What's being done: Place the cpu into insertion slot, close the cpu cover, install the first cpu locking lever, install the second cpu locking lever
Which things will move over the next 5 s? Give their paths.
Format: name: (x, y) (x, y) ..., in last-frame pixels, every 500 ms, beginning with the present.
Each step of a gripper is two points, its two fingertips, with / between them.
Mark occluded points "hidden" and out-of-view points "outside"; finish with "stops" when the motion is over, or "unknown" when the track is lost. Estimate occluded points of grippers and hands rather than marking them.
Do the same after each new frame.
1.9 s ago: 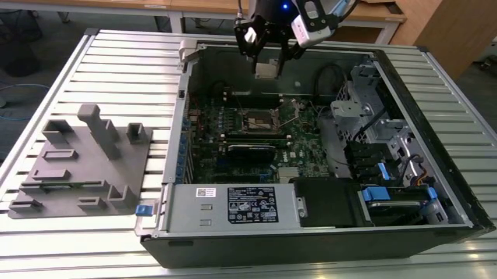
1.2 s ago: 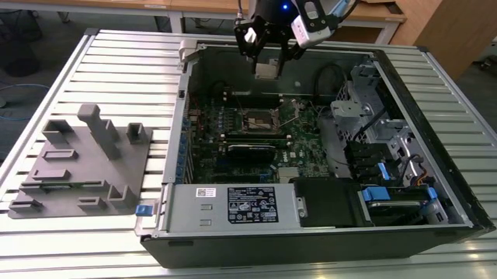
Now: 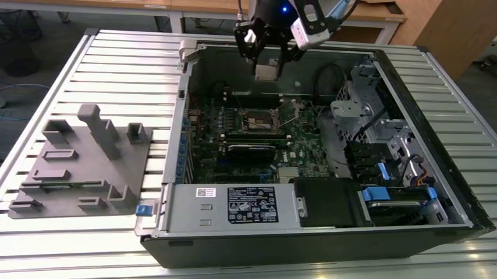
silver square CPU: (266, 72) (266, 73) (266, 73) (266, 74) (266, 74) (266, 75) (266, 75) (266, 77) (265, 80) (265, 83) (264, 86)
gripper: (276, 83)/(255, 82) (275, 83)/(255, 83) (275, 83)/(255, 83) (275, 84)/(255, 83) (275, 84)/(255, 83) (275, 85)/(255, 85) (275, 85)/(255, 85) (275, 86)/(255, 86) (275, 89)/(255, 88) (274, 92)/(254, 92) (274, 95)/(254, 95)

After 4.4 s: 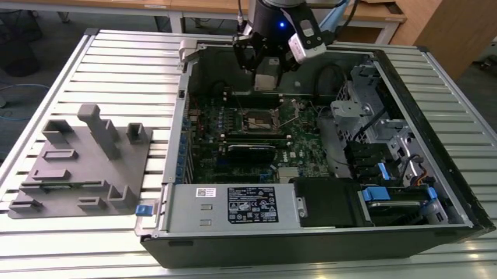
silver square CPU: (265, 82) (264, 86) (264, 89) stops
gripper: (275, 91)/(254, 91) (274, 94)/(254, 94) (274, 98)/(254, 98) (273, 99)/(253, 99) stops

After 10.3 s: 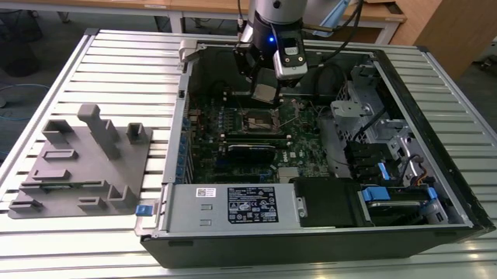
silver square CPU: (264, 93) (264, 94) (264, 95) (264, 95) (264, 97) (263, 99) (263, 102) (262, 105) (262, 107) stops
gripper: (275, 103)/(256, 98) (275, 103)/(256, 99) (275, 104)/(256, 99) (275, 106)/(257, 100) (275, 109)/(258, 101) (275, 111)/(258, 103) (275, 115)/(259, 105) (274, 117)/(260, 107) (274, 120)/(260, 109) (273, 123)/(261, 111) (273, 125)/(262, 112)

